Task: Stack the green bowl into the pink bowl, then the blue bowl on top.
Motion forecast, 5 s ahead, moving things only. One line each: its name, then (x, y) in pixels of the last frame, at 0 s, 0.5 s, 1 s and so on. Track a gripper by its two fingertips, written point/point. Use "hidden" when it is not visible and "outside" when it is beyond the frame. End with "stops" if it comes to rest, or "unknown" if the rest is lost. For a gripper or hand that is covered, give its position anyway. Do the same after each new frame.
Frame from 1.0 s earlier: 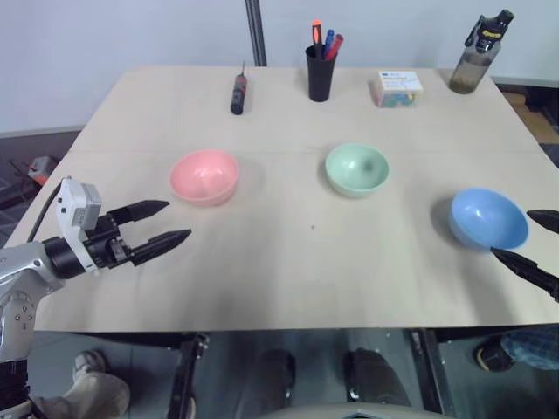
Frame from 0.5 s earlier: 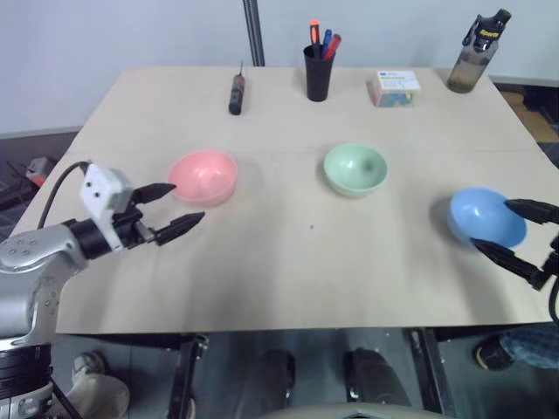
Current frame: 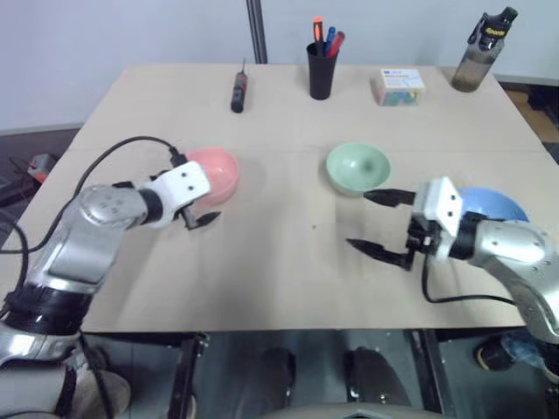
pink bowl: (204, 177) (204, 177) (272, 190) (302, 207) stops
green bowl: (356, 168) (356, 168) (356, 168) (356, 168) (356, 168) (357, 167) (362, 157) (327, 151) (301, 208) (304, 203) (304, 203)
left gripper: (196, 185)/(221, 212) (216, 191)/(229, 204) (277, 212)/(281, 223) (312, 220)/(305, 250) (287, 203)/(297, 238) (267, 190)/(289, 227) (252, 187)/(277, 222) (240, 187)/(266, 219) (242, 178)/(264, 213) (272, 172)/(287, 212) (281, 173)/(294, 211)
right gripper: (362, 195)/(346, 239) (357, 197)/(341, 242) (371, 196)/(350, 237) (386, 203)/(359, 241) (383, 180)/(364, 219) (375, 169)/(363, 204) (361, 177)/(354, 192) (325, 178)/(314, 192) (349, 186)/(336, 218) (447, 183)/(423, 208) (460, 212)/(453, 219)

